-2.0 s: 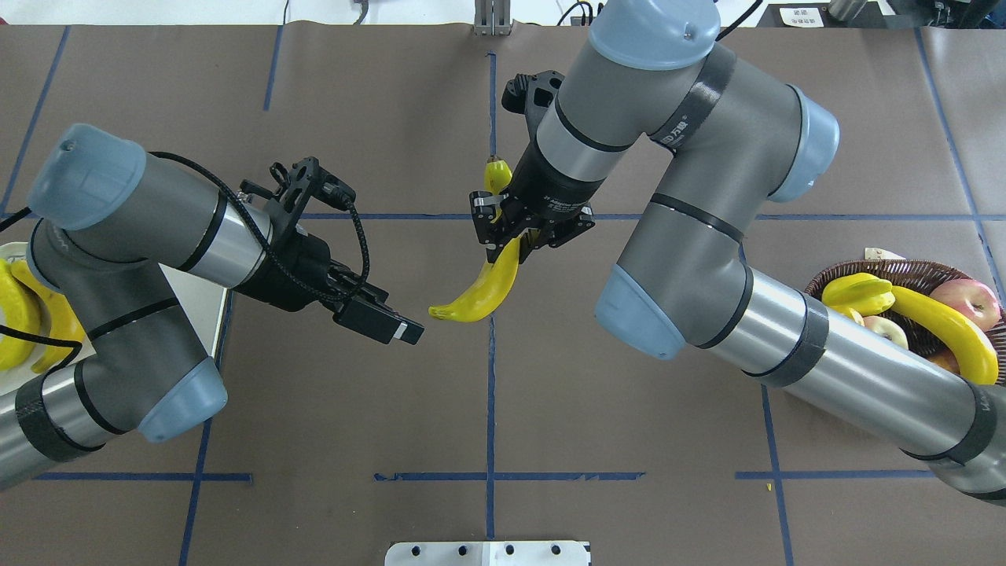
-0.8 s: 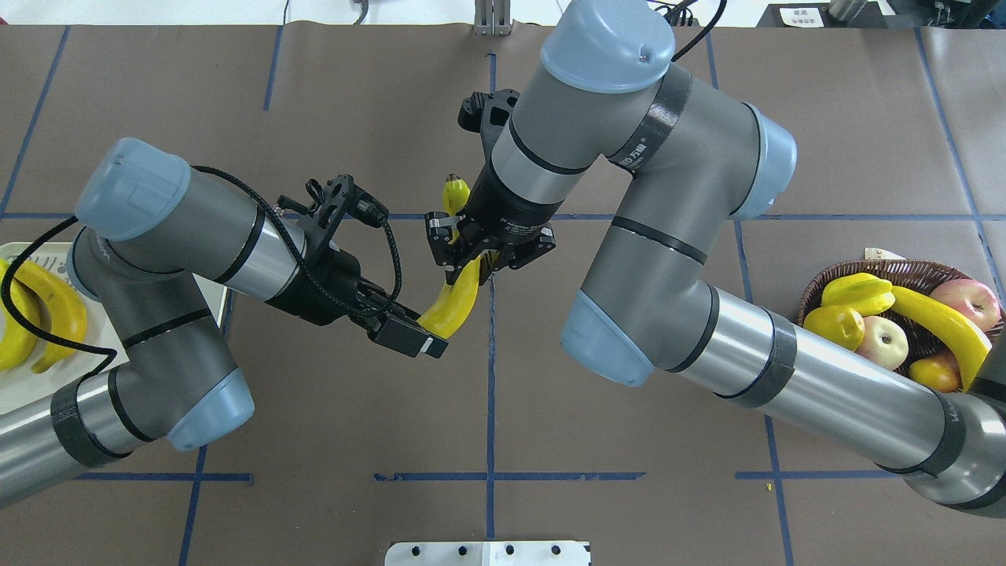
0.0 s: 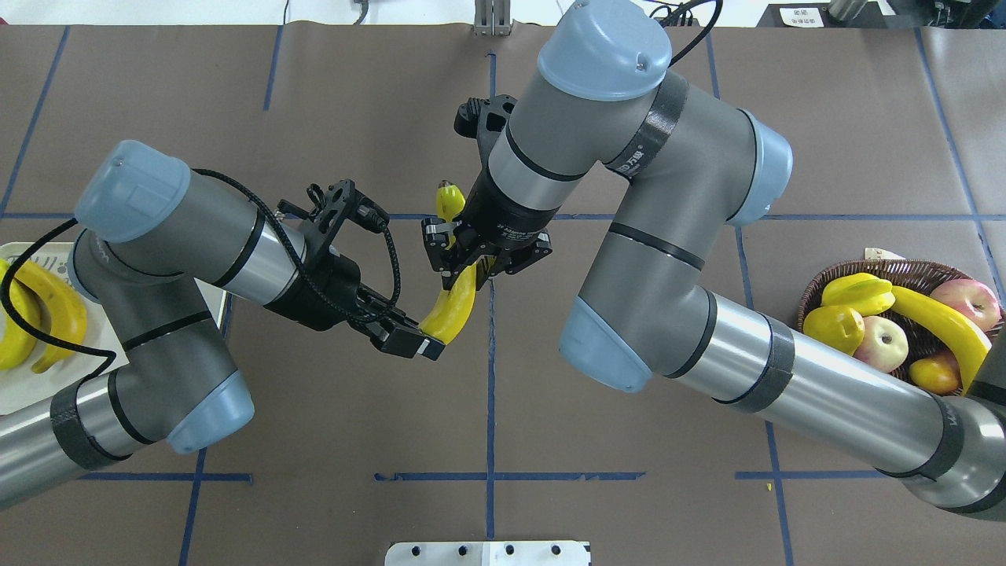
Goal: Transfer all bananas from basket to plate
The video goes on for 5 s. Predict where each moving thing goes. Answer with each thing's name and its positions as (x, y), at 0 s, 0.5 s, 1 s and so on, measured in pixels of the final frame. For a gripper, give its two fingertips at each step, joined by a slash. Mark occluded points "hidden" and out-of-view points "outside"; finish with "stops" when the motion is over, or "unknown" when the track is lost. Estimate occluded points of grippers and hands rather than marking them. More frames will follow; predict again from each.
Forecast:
yellow banana: (453, 270) (450, 269) (397, 258) (310, 240) (192, 240) (107, 260) (82, 279) (119, 284) (138, 281) stops
robot's left gripper: (427, 340)/(439, 351) (425, 340)/(437, 351) (414, 326)/(427, 335) (335, 306)/(350, 308) (184, 302)/(201, 293) (119, 317)/(134, 307) (93, 336)/(106, 327) (84, 339)/(102, 326) (67, 314)/(98, 282) (115, 295)/(144, 262) (156, 300)/(189, 275)
robot's right gripper: (445, 285)/(470, 286) (420, 278)/(488, 280) (428, 273)/(500, 276) (497, 262)/(565, 267) (559, 242)/(624, 251) (607, 219)/(669, 231) (618, 218)/(681, 231) (618, 220)/(680, 232) (653, 227)/(714, 235) (796, 293)/(851, 277) (892, 316)/(944, 289)

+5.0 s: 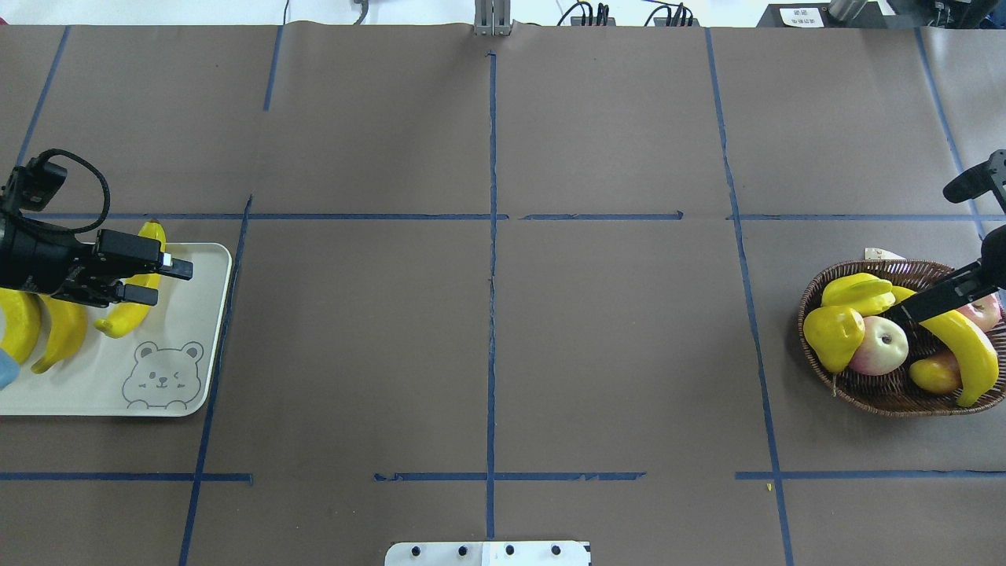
yellow banana: (953, 333) (953, 333) (953, 333) (953, 333) (952, 333) (951, 332) (950, 331) (937, 320) (898, 289) (859, 257) (787, 246)
robot's left gripper: (156, 299)/(189, 275) (135, 264)/(178, 260) (86, 254)/(145, 267) (113, 249)/(182, 258) (142, 265)/(211, 270) (143, 266)/(213, 272) (146, 269)/(216, 275) (148, 271)/(219, 276) (151, 274)/(221, 279) (167, 277)/(236, 280) (197, 287)/(266, 285)
robot's right gripper: (893, 316)/(945, 289) (902, 313)/(955, 286) (906, 316)/(959, 289) (937, 334)/(992, 308) (946, 349)/(996, 326) (934, 376)/(979, 353) (932, 379)/(965, 361) (952, 360)/(972, 351) (954, 329)/(975, 321) (880, 288)/(898, 282) (766, 276)/(784, 274)

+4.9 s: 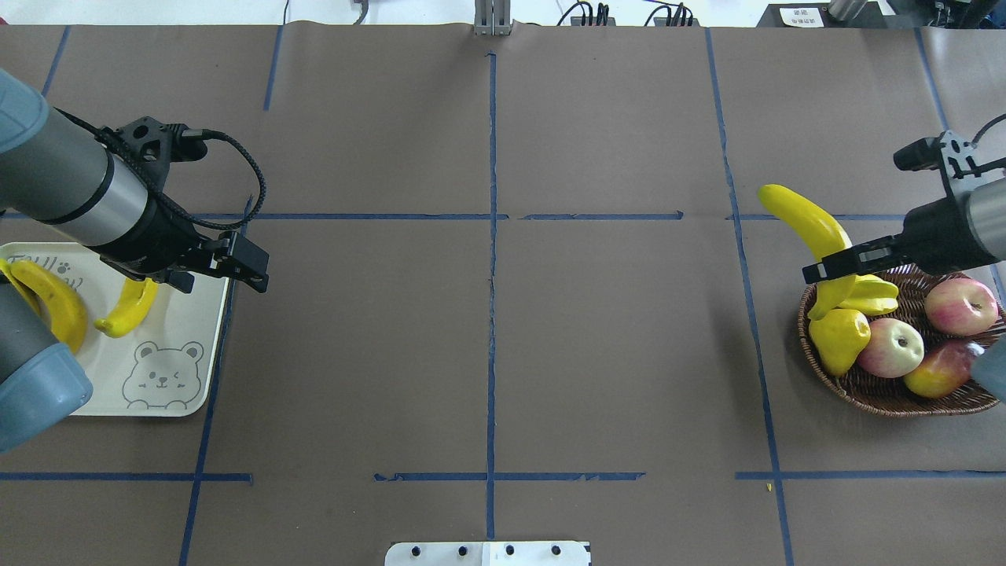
yellow banana: (817, 244) (697, 253) (617, 259) (577, 245) (535, 249) (489, 264) (461, 279) (440, 287) stops
robot's left gripper: (193, 286)/(261, 285) (209, 284)/(277, 277) (234, 276)/(301, 259) (269, 264)/(331, 236) (316, 244)/(375, 208) (353, 231)/(411, 192) (376, 244)/(434, 206) (403, 268)/(460, 231) (412, 274)/(462, 242) (424, 270)/(456, 249) (431, 265)/(453, 250)
robot's right gripper: (798, 277)/(816, 273) (672, 278)/(691, 278) (593, 289)/(613, 290) (560, 271)/(578, 275) (506, 258)/(524, 266) (464, 290)/(484, 296) (424, 312)/(445, 317) (407, 311)/(429, 316) (404, 310)/(426, 316) (403, 312)/(426, 317) (399, 311)/(438, 320)

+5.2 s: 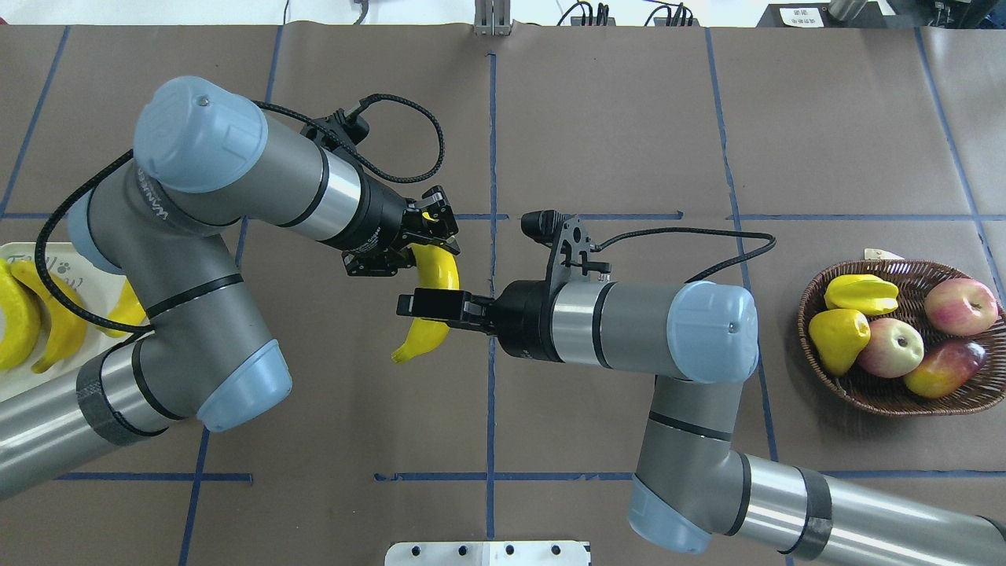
yellow banana: (432, 289) (411, 292) (371, 294) (293, 294) (216, 294) (157, 295) (148, 301) (140, 307) (140, 310) (150, 310) (157, 310)
robot's left gripper: (430, 264)/(453, 250) (420, 266)/(443, 252) (374, 274)/(397, 260) (295, 274)/(320, 267) (194, 275)/(220, 274) (150, 274)/(176, 276) (137, 282)/(163, 284) (106, 255)/(161, 267) (26, 222)/(86, 241) outside outside
robot's right gripper: (399, 306)/(449, 319) (448, 286)/(504, 302) (567, 257)/(617, 275) (685, 265)/(732, 273) (793, 281)/(839, 277) (856, 284)/(904, 272) (877, 279)/(927, 264) (880, 279)/(931, 264) (910, 287)/(960, 268) (990, 287)/outside outside

